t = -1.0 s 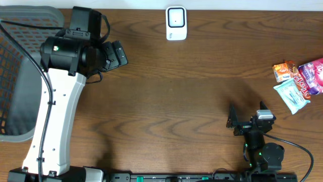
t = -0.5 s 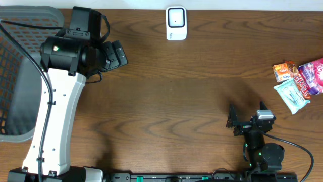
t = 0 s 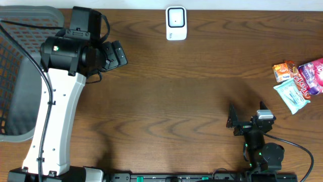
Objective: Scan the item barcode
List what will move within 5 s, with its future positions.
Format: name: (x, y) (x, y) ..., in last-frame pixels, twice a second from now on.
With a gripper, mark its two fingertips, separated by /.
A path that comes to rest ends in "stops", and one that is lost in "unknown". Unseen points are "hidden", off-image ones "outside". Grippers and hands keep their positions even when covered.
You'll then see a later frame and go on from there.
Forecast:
robot's left gripper: (93, 66)/(121, 57) (98, 86)/(126, 82) (103, 105)/(129, 106) (102, 112)/(127, 115) (98, 103)/(123, 106) (92, 102)/(118, 104) stops

